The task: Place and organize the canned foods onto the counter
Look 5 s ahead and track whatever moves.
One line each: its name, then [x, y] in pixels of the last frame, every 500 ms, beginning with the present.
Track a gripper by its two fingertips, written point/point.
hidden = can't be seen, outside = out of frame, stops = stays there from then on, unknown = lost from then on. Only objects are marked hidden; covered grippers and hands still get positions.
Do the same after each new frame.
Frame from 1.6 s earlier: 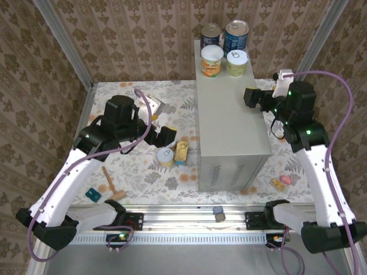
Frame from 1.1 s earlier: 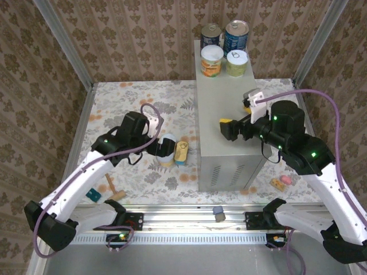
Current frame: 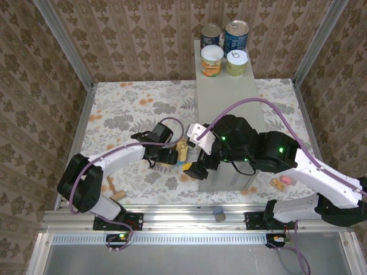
yellow can with pull tab: [165, 157] [164, 158] [163, 159] [162, 150] [161, 138] [166, 130] [176, 125] [185, 120] [197, 116] [210, 115] [222, 114]
robot's left gripper: [154, 155]/[172, 159] [156, 153]/[171, 156] [155, 153]/[169, 156] [154, 152]/[168, 155] [151, 138]/[166, 142] [151, 122]/[165, 130] [161, 113]/[173, 123] [173, 111]/[185, 122] [189, 108]/[200, 120] [205, 102]/[215, 114] [223, 101]/[232, 114]
robot's right gripper: [184, 165]/[194, 138] [185, 167]/[194, 140] [185, 167]/[195, 139] [186, 166]/[196, 139] [192, 164]/[203, 137] [209, 160]/[222, 132] [222, 157]/[238, 130] [225, 157]/[241, 130] [230, 157]/[247, 131] [234, 156]/[252, 130] [237, 152]/[258, 129]

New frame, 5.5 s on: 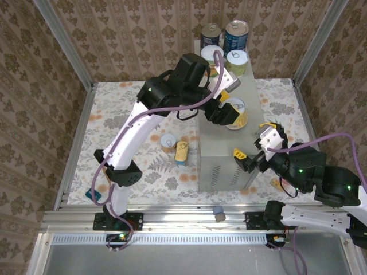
yellow can with pull tab: [235, 113] [234, 115] [234, 116] [233, 115] [234, 113] [237, 105] [239, 93] [240, 85] [240, 83] stops
robot's left gripper: [230, 102]/[239, 116] [231, 103]/[240, 119] [229, 104]/[239, 122] [206, 109]/[217, 132] [185, 118]/[198, 142] [179, 118]/[193, 141] [179, 119]/[193, 140] [178, 116]/[193, 137] [184, 104]/[200, 123] [187, 100]/[205, 118] [188, 98]/[205, 116]
robot's right gripper: [235, 148]/[258, 127] [236, 147]/[259, 127] [231, 142]/[255, 123] [226, 134]/[252, 118] [227, 120]/[252, 110] [229, 112]/[250, 106] [231, 100]/[249, 96] [234, 87]/[251, 84] [232, 87]/[249, 83] [234, 85]/[250, 82] [233, 86]/[251, 81]

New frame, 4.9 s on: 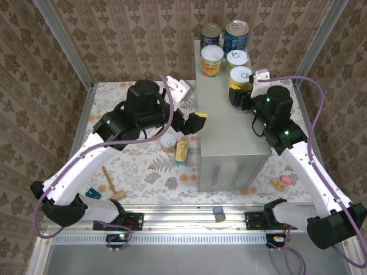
robot's left gripper: [188, 98]/[205, 116] [184, 96]/[203, 113] [181, 95]/[202, 110] [180, 95]/[201, 109] [179, 95]/[201, 109] [179, 94]/[200, 108] [179, 95]/[200, 109] [179, 96]/[200, 110] [177, 96]/[198, 110] [170, 101]/[191, 115] [150, 118]/[172, 124]
robot's right gripper: [233, 85]/[251, 81] [232, 93]/[256, 87] [259, 91]/[285, 90] [258, 89]/[281, 90] [255, 89]/[278, 90] [253, 88]/[276, 89] [253, 87]/[275, 88] [252, 86]/[275, 88] [253, 90]/[277, 91] [242, 105]/[267, 99] [215, 130]/[235, 110]

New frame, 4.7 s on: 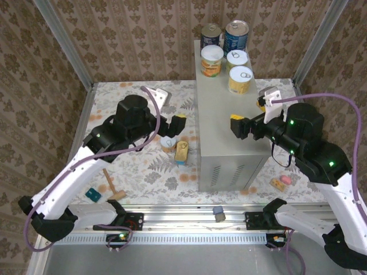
orange fruit can with pull tab: [168, 143] [168, 143] hidden hidden hidden hidden [164, 140] hidden [174, 106] [193, 105] [210, 105]
robot's left gripper: [161, 105]/[183, 117] [148, 130]/[169, 133] [149, 148]/[169, 151] [154, 146]/[171, 149] [159, 136]/[176, 139] [161, 135]/[175, 139] [155, 129]/[169, 133] [155, 110]/[169, 117] [165, 101]/[178, 111] [184, 98]/[196, 110] [202, 98]/[214, 111]
robot's right gripper: [233, 115]/[257, 103] [200, 141]/[217, 118] [191, 145]/[206, 121] [193, 143]/[210, 119] [195, 145]/[212, 120] [197, 145]/[214, 121] [203, 143]/[221, 119] [215, 140]/[236, 117] [230, 133]/[255, 115] [236, 135]/[262, 117] [239, 134]/[265, 117]

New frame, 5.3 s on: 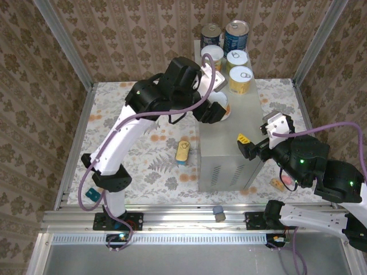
orange fruit can with pull tab: [218, 106] [223, 104] [225, 104] [224, 105] [224, 105] [224, 105] [222, 101] [214, 92] [213, 84] stops
robot's left gripper: [211, 98]/[223, 112] [218, 95]/[230, 109] [218, 94]/[230, 109] [218, 97]/[231, 112] [216, 99]/[232, 118] [208, 99]/[225, 118] [212, 98]/[227, 113] [202, 91]/[217, 103] [204, 83]/[219, 94] [205, 82]/[222, 95] [190, 89]/[209, 103]

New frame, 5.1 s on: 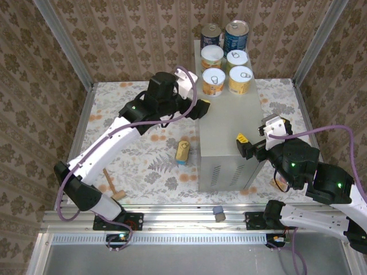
robot's left gripper: [188, 90]/[207, 103] [190, 88]/[207, 100] [194, 85]/[211, 96] [194, 84]/[212, 95] [193, 84]/[211, 95] [179, 87]/[199, 98] [160, 106]/[180, 115] [157, 129]/[177, 135] [167, 146]/[185, 152] [172, 152]/[188, 158] [175, 151]/[186, 155]
robot's right gripper: [240, 133]/[267, 120] [240, 133]/[268, 120] [245, 134]/[272, 121] [245, 134]/[273, 121] [245, 134]/[273, 121] [245, 134]/[273, 121] [237, 136]/[263, 122] [218, 141]/[241, 122] [206, 151]/[223, 129] [204, 156]/[221, 132] [212, 147]/[232, 125]

